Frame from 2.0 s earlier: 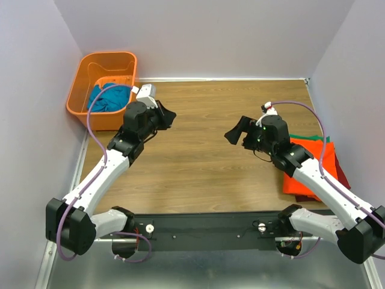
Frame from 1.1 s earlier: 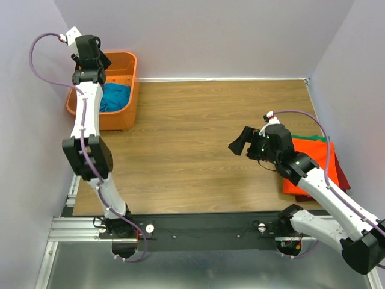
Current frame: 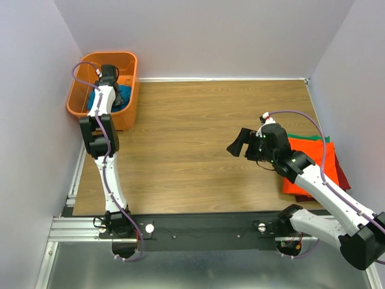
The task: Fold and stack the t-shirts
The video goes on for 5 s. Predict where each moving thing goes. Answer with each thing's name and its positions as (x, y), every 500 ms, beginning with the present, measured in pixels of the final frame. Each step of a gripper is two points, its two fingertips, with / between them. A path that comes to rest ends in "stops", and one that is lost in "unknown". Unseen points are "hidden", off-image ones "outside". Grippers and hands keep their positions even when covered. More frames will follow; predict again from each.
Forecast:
teal blue t-shirt: (109, 99) (109, 99) (110, 98) (111, 91) (111, 73) (132, 71) (182, 112) (201, 130) (203, 133) stops
robot's left gripper: (109, 109)/(116, 107) (115, 108)/(115, 108) (113, 97)/(113, 97) (109, 80)/(109, 80) (97, 44)/(97, 44) outside (181, 42)/(184, 43) (195, 95)/(199, 95) (171, 145)/(176, 144) (166, 157)/(173, 154) (165, 155)/(172, 153)
robot's right gripper: (228, 148)/(245, 152) (228, 148)/(245, 152) (228, 148)/(245, 152) (228, 149)/(245, 152) (229, 149)/(245, 152) (230, 148)/(247, 151) (234, 144)/(252, 147) (228, 150)/(242, 152) (227, 160)/(242, 161) stops

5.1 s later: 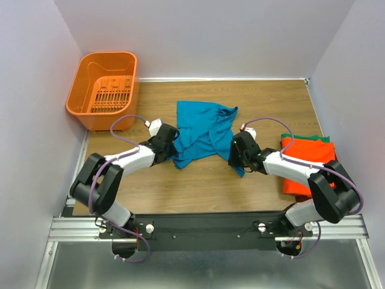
teal blue t-shirt: (203, 133) (205, 128) (207, 122) (210, 119) (214, 122) (216, 124) (217, 124) (217, 125) (217, 123) (211, 111) (204, 98)
robot's left gripper: (168, 152)/(172, 150) (173, 122)/(173, 122) (156, 84)/(156, 84) (176, 67)/(177, 67) (169, 103)/(174, 102) (183, 141)/(188, 140) (184, 140)/(190, 139) (186, 140)/(186, 140) (169, 103)/(169, 103) (124, 68)/(124, 68) (131, 29)/(131, 29)
robot's right gripper: (229, 160)/(238, 161) (236, 146)/(236, 146) (262, 101)/(262, 101) (266, 96)/(266, 96) (265, 114)/(265, 114) (259, 121)/(259, 121) (258, 123)/(258, 123) (257, 123)/(257, 123) (261, 114)/(261, 114) (307, 85)/(307, 85) (282, 53)/(282, 53)

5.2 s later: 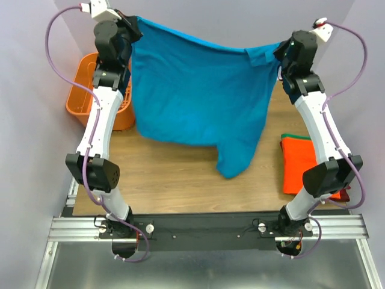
teal blue t-shirt: (202, 94) (214, 84) (217, 106) (218, 120) (218, 120) (216, 120) (213, 121) stops
robot's left gripper: (132, 15)/(132, 15) (132, 47)/(132, 47) (149, 139)/(150, 138) (145, 136)/(146, 135) (160, 117)/(162, 116) (165, 116)/(166, 116) (158, 106)/(159, 105) (151, 104)/(153, 103) stops
robot's right gripper: (283, 42)/(283, 42) (288, 76)/(288, 76) (249, 153)/(259, 164) (251, 155)/(262, 165) (242, 147)/(254, 155) (238, 147)/(251, 153) (236, 153)/(249, 158) (238, 167)/(253, 172) (243, 165)/(257, 172) (244, 174)/(254, 182) (242, 178)/(248, 185)

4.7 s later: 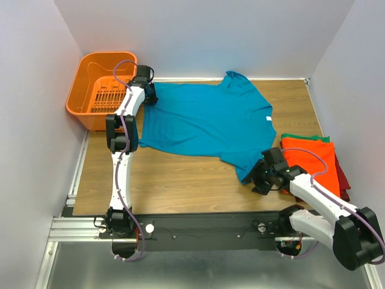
robot's left gripper: (153, 104)/(154, 103) (153, 104)/(155, 103) (153, 103)/(155, 103) (153, 103)/(155, 103) (155, 105)/(158, 104) (155, 105)/(159, 104) (146, 150)/(150, 148) (141, 151)/(147, 147) (142, 155)/(147, 151) (144, 154)/(144, 154) (135, 145)/(135, 145)
robot's right gripper: (243, 181)/(252, 189) (246, 179)/(246, 179) (258, 163)/(258, 163) (272, 157)/(272, 157) (266, 161)/(266, 161) (257, 166)/(257, 166) (254, 164)/(254, 164) (253, 164)/(253, 164) (253, 164)/(253, 164) (254, 162)/(254, 162) (256, 172)/(256, 172)

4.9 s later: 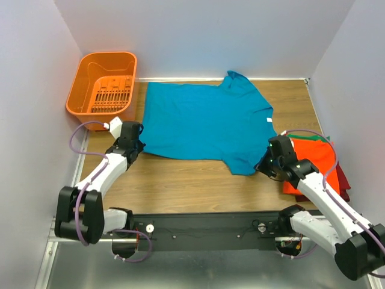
teal blue t-shirt: (211, 123) (207, 129) (209, 135) (210, 129) (209, 126) (208, 123) stops
robot's left gripper: (137, 146)/(137, 146) (132, 152)/(132, 152) (134, 151)/(134, 151) (140, 133)/(140, 133) (143, 125)/(143, 125) (143, 124)/(143, 124) (143, 120)/(143, 120) (143, 119)/(143, 119) (143, 118)/(143, 118) (143, 117)/(149, 112) (154, 125)/(159, 121)
robot's right gripper: (255, 167)/(255, 167) (258, 181)/(258, 181) (260, 179)/(260, 179) (255, 147)/(255, 147) (258, 124)/(258, 124) (262, 122)/(262, 122) (267, 122)/(267, 122) (270, 125)/(270, 125) (268, 125)/(268, 125) (257, 123)/(266, 131) (248, 133)/(259, 140)

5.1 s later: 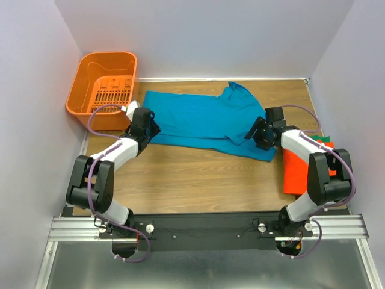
robot's left gripper: (152, 130)/(157, 126) (146, 141)/(150, 137) (143, 143)/(146, 140) stops
robot's right gripper: (246, 138)/(256, 145) (234, 138)/(243, 144) (234, 139)/(242, 145) (236, 141)/(239, 143) (237, 140)/(237, 140) (232, 123)/(232, 123) (230, 116)/(232, 117) (217, 125)/(225, 127) (206, 140)/(211, 141) (205, 132)/(211, 132) (208, 125)/(216, 126)

